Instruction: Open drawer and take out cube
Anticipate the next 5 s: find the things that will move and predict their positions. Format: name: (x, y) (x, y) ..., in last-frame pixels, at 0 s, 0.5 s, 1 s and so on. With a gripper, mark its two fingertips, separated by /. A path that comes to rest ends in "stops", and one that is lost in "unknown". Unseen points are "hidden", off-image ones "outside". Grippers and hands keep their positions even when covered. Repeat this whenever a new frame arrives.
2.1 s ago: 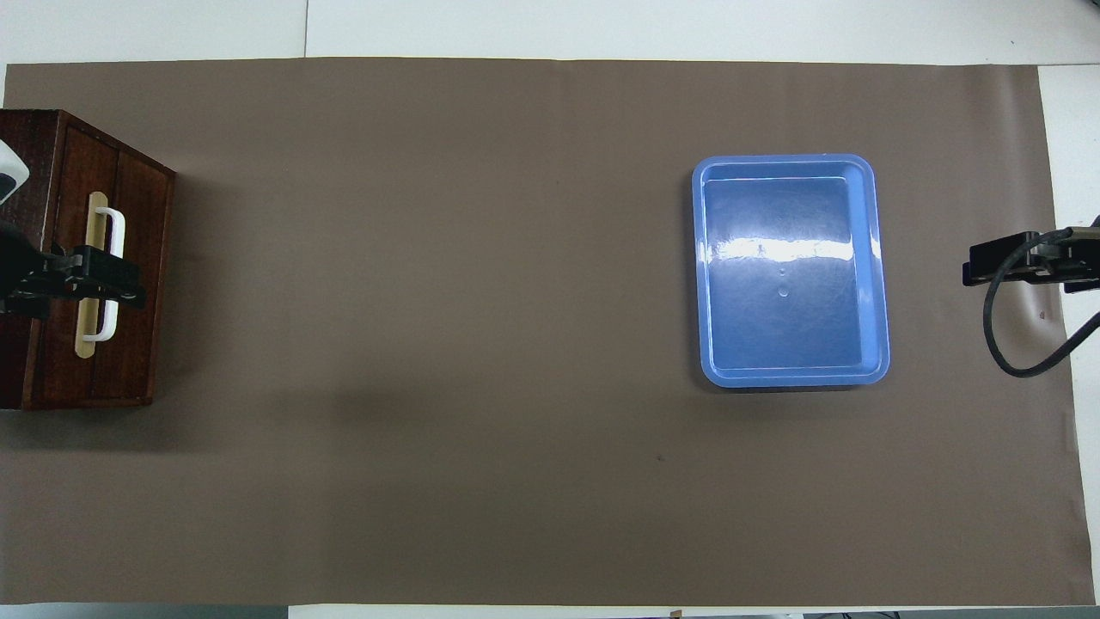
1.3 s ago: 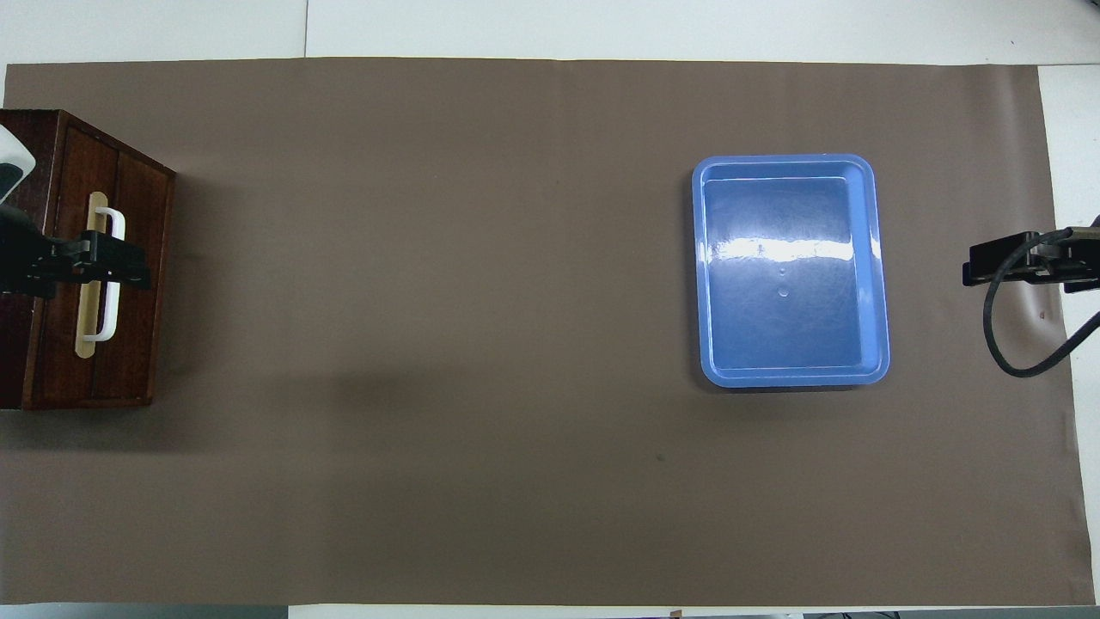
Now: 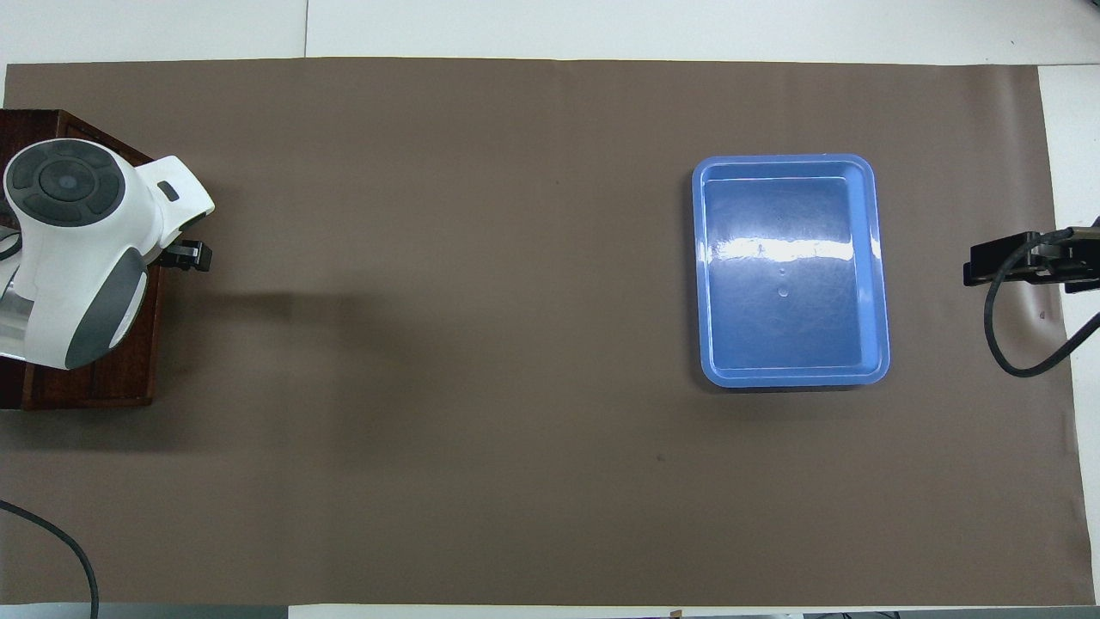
wooden drawer with white handle: (55, 265) (55, 265) (71, 265) (89, 265) (105, 267) (115, 267) (132, 268) stops
robot's left gripper: (184, 260)/(103, 247) (189, 263)/(111, 251) (229, 251)/(152, 250) (266, 246)/(192, 252) (284, 247)/(212, 254) (297, 248)/(225, 256) (312, 249)/(242, 259) (312, 247)/(242, 258) (313, 216)/(239, 231) (252, 199)/(176, 230) (118, 166)/(79, 236)
robot's right gripper: (1067, 280)/(972, 273) (1067, 280)/(972, 273) (1067, 280)/(972, 273) (1067, 280)/(972, 273) (1068, 274)/(972, 268) (1075, 275)/(980, 268) (1075, 275)/(980, 267) (1075, 275)/(980, 267) (1074, 275)/(978, 268) (1079, 274)/(983, 268) outside/(1008, 251)

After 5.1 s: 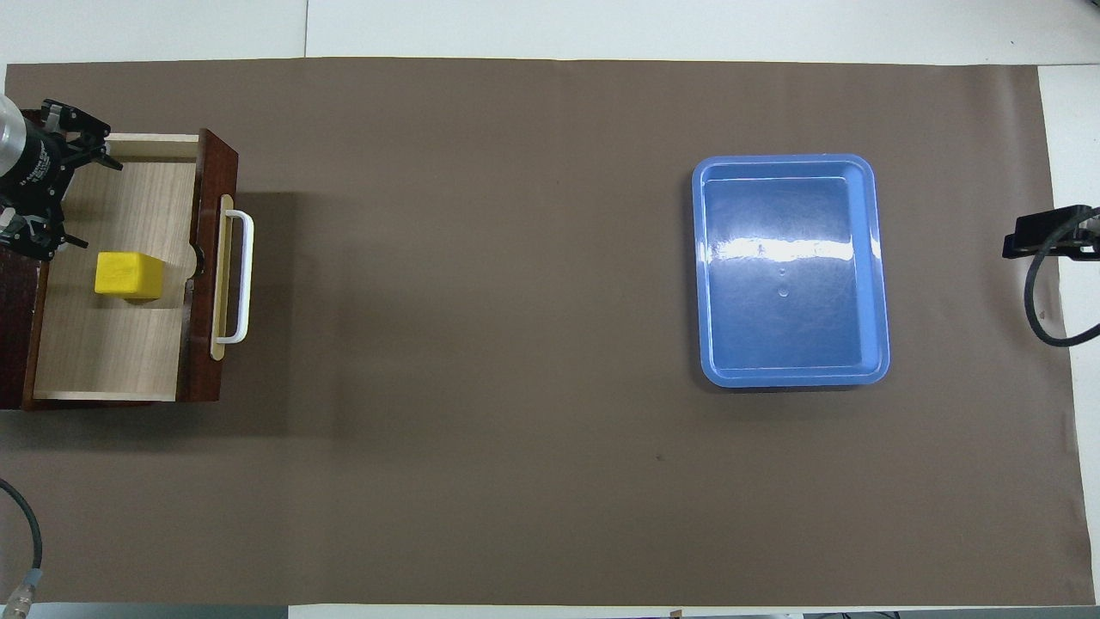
yellow cube: (129, 275) (129, 275) (129, 275) (129, 275) (130, 270) (118, 255) (168, 244) (274, 241) (354, 240) (388, 240) (396, 230)
robot's left gripper: (108, 166)/(79, 238) (89, 198)/(87, 269) (97, 224)/(102, 294) (112, 237)/(117, 305) (115, 248)/(119, 289) (104, 236)/(109, 277) (124, 216)/(125, 262) (255, 218)/(260, 265) (341, 222)/(351, 265) (364, 222)/(373, 266) (369, 214)/(384, 256)
robot's right gripper: outside/(1012, 245) (1013, 286)/(955, 222) (807, 261)/(779, 186) (716, 268)/(690, 198) (683, 264)/(659, 194) (577, 235)/(559, 167) (543, 231)/(527, 159) (511, 212)/(506, 139) (496, 238)/(491, 170) (479, 254)/(474, 187) (455, 265)/(448, 198)

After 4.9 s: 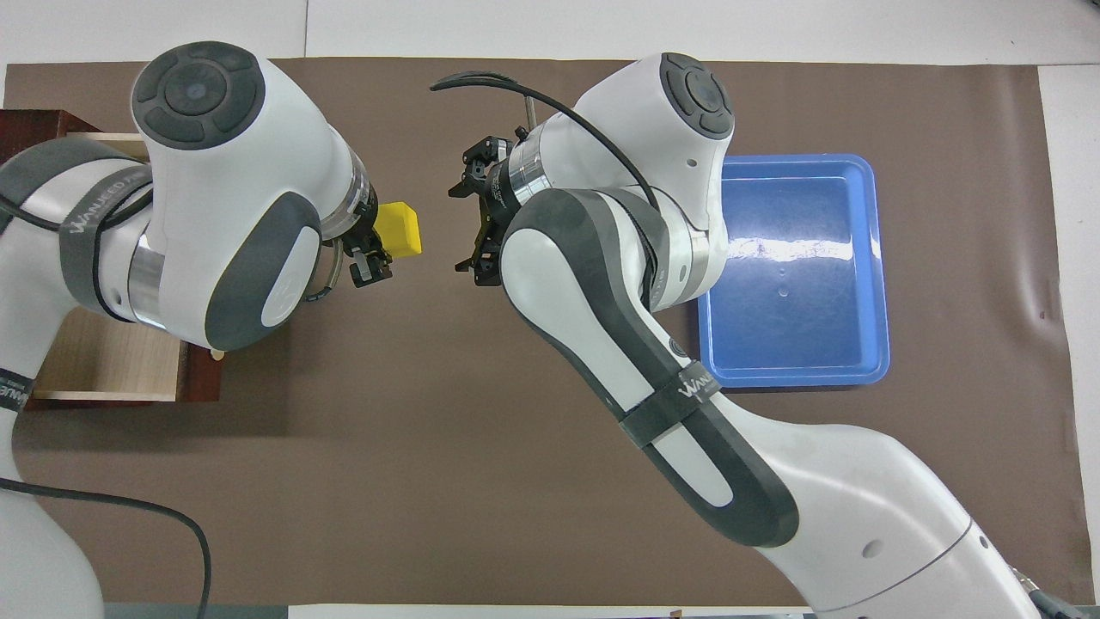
wooden drawer with white handle: (134, 267) (134, 267) (134, 267) (134, 267) (134, 267) (134, 267) (134, 267) (134, 267) (132, 267) (126, 267) (98, 267)
yellow cube: (395, 230) (397, 230) (395, 230) (399, 232) (404, 234) (406, 233) (405, 230) (416, 211) (531, 170) (728, 136) (792, 200)
robot's left gripper: (368, 214)/(382, 256) (370, 214)/(385, 255) (367, 213)/(382, 255) (372, 219)/(387, 260) (376, 220)/(390, 262) (377, 218)/(390, 260) (376, 211)/(392, 263) (349, 203)/(368, 273) (270, 216)/(280, 284) (206, 212)/(206, 281) (162, 212)/(157, 282)
robot's right gripper: (463, 264)/(457, 196) (433, 272)/(427, 205) (422, 276)/(418, 208) (415, 280)/(410, 212) (412, 272)/(408, 212) (409, 257)/(406, 212) (408, 250)/(406, 206) (422, 228)/(420, 182) (531, 182)/(524, 136) (736, 159)/(733, 115) (799, 220)/(795, 183)

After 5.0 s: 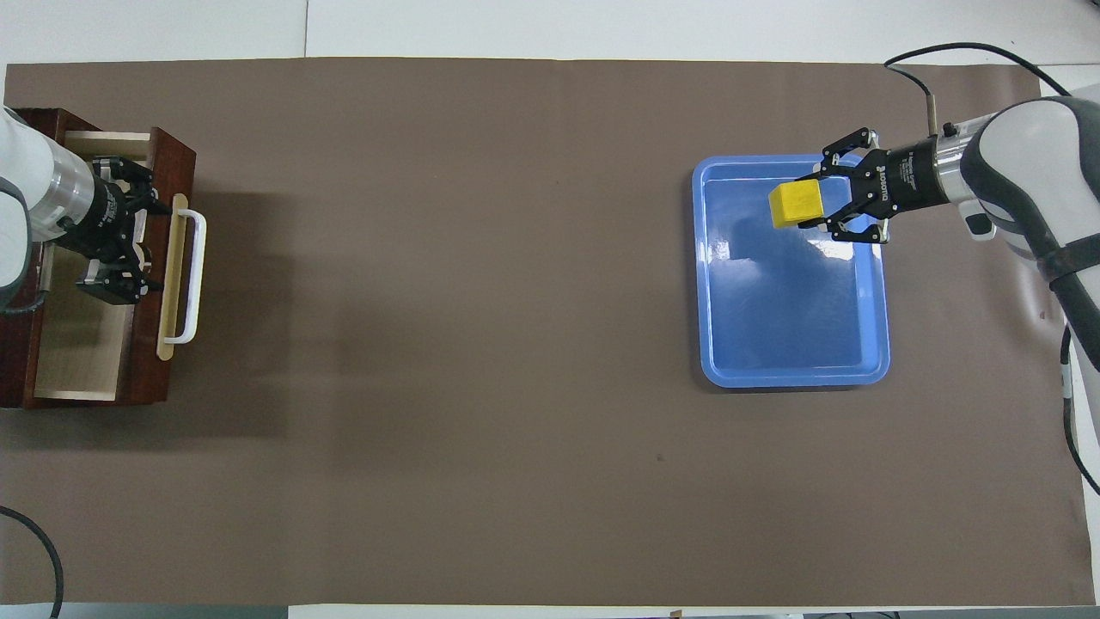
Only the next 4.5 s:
wooden drawer with white handle: (96, 267) (58, 265) stops
yellow cube: (796, 203) (791, 235) (788, 253) stops
robot's left gripper: (159, 212)/(153, 282) (84, 216)/(76, 287) (72, 217)/(64, 288) (67, 220)/(30, 291) (118, 271)/(35, 315) (152, 302)/(64, 318) (142, 273)/(53, 283) (133, 267)/(42, 274) (140, 271)/(51, 276) (144, 272)/(54, 276)
robot's right gripper: (799, 223)/(795, 186) (793, 253)/(791, 218) (789, 271)/(787, 237) (789, 277)/(787, 243) (793, 276)/(790, 240) (813, 270)/(812, 208) (914, 276)/(891, 199) (1034, 296)/(947, 260) (1056, 303)/(960, 304) (1056, 306)/(959, 309)

